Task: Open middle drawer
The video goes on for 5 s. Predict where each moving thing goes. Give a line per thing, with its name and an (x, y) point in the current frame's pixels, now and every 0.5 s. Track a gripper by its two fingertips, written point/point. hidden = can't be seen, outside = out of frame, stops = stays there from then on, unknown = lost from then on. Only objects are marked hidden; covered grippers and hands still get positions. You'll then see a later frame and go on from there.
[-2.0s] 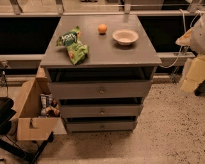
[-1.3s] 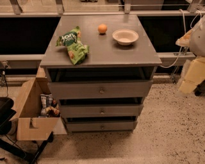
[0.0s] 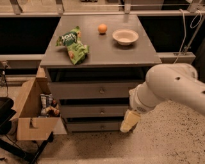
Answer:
robot gripper: (124, 131)/(130, 92) (114, 136)/(120, 101) (110, 137)/(113, 104) (109, 137)/(111, 105) (108, 136)/(109, 106) (109, 134)/(109, 106) (111, 132)/(111, 106) (111, 130)/(112, 106) (110, 127)/(112, 106) (110, 123)/(111, 106) (111, 115)/(111, 108)

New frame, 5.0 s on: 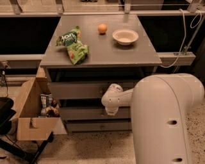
gray wooden drawer: (102, 110) (102, 111) (102, 111) (102, 111) (102, 111) (102, 111) (102, 111) (102, 114) (102, 117) stops
robot gripper: (111, 115)/(111, 108) (111, 115)/(111, 109) (111, 118)/(111, 109) (110, 122)/(111, 108) (110, 127)/(111, 106) (111, 128)/(112, 108) (114, 130)/(113, 111) (115, 128)/(115, 116) (116, 129)/(115, 121) (115, 129)/(115, 121) (114, 134)/(114, 119)

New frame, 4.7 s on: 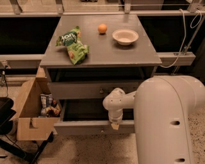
gray wooden drawer: (102, 117) (102, 118) (102, 118) (102, 119) (102, 121) (102, 121) (102, 121) (102, 122) (102, 122) (102, 123) (102, 124)
robot gripper: (115, 129)/(115, 121) (114, 137)/(114, 119) (114, 141)/(114, 119) (115, 143)/(115, 123) (116, 142)/(116, 128) (116, 141)/(116, 128) (116, 139)/(116, 129) (116, 140)/(116, 129) (115, 146)/(116, 128) (114, 151)/(115, 129) (115, 152)/(116, 134)

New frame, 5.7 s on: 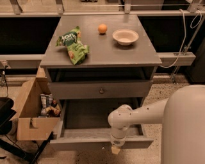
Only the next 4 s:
robot gripper: (115, 153)/(116, 139) (116, 151)/(116, 140) (116, 151)/(116, 140) (115, 152)/(116, 139) (114, 161)/(116, 136) (114, 163)/(116, 136) (116, 162)/(118, 131) (124, 147)/(125, 115) (134, 134)/(134, 102)

